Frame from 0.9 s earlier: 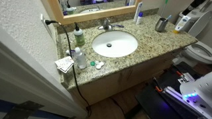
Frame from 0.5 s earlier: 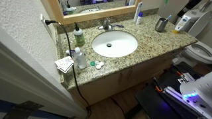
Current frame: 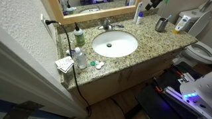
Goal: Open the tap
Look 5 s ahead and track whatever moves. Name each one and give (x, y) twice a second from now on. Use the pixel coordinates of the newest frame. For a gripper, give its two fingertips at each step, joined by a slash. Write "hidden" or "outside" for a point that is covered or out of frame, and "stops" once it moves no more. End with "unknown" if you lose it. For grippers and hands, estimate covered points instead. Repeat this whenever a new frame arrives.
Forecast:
gripper: (153, 6)/(147, 9) (150, 5)/(143, 8) (138, 13)/(129, 15) (131, 6)/(121, 8) (127, 16)/(118, 18) (120, 16)/(111, 18) (119, 17)/(110, 19) (114, 22)/(106, 23) (111, 20)/(107, 21) (110, 21)/(107, 21) (110, 15)/(107, 14)

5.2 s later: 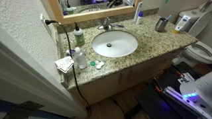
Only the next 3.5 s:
gripper: (110, 7)/(108, 6) (118, 14)/(111, 12) (116, 19)/(107, 19) (113, 20)/(106, 21) (111, 20)/(108, 21) (110, 18)/(107, 18) (110, 16)/(107, 15) (116, 3)/(108, 1)

